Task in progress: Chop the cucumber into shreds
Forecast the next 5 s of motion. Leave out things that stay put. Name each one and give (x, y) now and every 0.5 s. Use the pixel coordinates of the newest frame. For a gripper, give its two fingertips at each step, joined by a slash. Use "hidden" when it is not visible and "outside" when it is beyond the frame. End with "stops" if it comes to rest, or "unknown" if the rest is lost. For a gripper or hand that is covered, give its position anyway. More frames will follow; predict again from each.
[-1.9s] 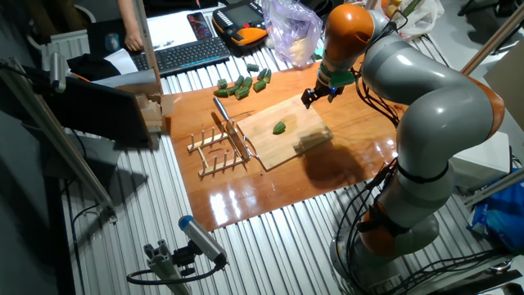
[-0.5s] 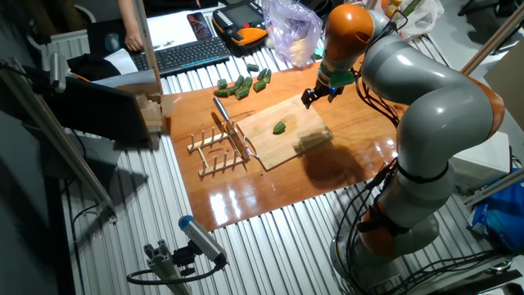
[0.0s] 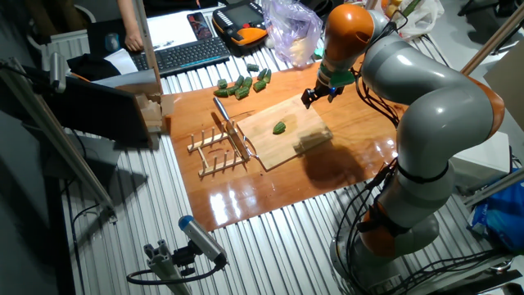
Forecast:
gripper: (305, 107)/(326, 102) (305, 107)/(326, 102) (308, 108)/(323, 103) (312, 108)/(318, 105) (315, 107)/(315, 107) (315, 107)/(315, 107) (315, 107)/(315, 107) (315, 107)/(315, 107) (307, 110)/(307, 110) (295, 116)/(295, 116) (288, 118)/(288, 118)

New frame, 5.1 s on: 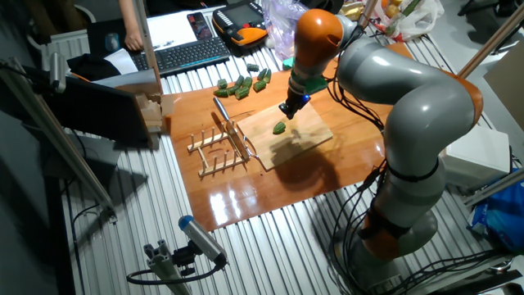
gripper: (288, 118)/(288, 118) (288, 118)/(288, 118) (274, 114)/(274, 114) (269, 115)/(269, 115) (269, 115)/(269, 115) (269, 115)/(269, 115) (257, 114)/(257, 114) (247, 121)/(247, 121) (240, 128)/(247, 126) (239, 131)/(246, 130) (237, 131)/(249, 128)

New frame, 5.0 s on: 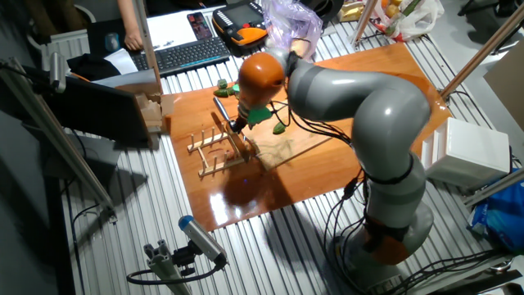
gripper: (237, 131)/(249, 128) (239, 131)/(247, 128) (237, 132)/(249, 128) (233, 132)/(240, 129) (231, 132)/(238, 130) (234, 134)/(238, 133) (235, 133)/(236, 133) (233, 129)/(234, 129) stops

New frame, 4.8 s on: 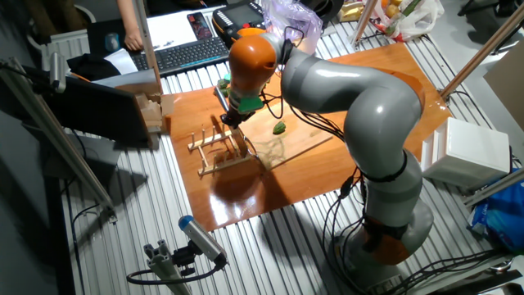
steel kitchen knife: (232, 126) (232, 126) (237, 122) (247, 112) (259, 106) (269, 105) (271, 106) (272, 108) (275, 111) (275, 115) (274, 117)
gripper: (233, 127)/(234, 126) (234, 126)/(234, 126) (234, 126)/(235, 126) (248, 113)/(248, 113) (260, 108)/(261, 108) (270, 108)/(271, 108) (272, 108)/(272, 108) (272, 108)/(273, 107) (277, 113)/(277, 112) (276, 118)/(276, 117) (274, 119)/(275, 119)

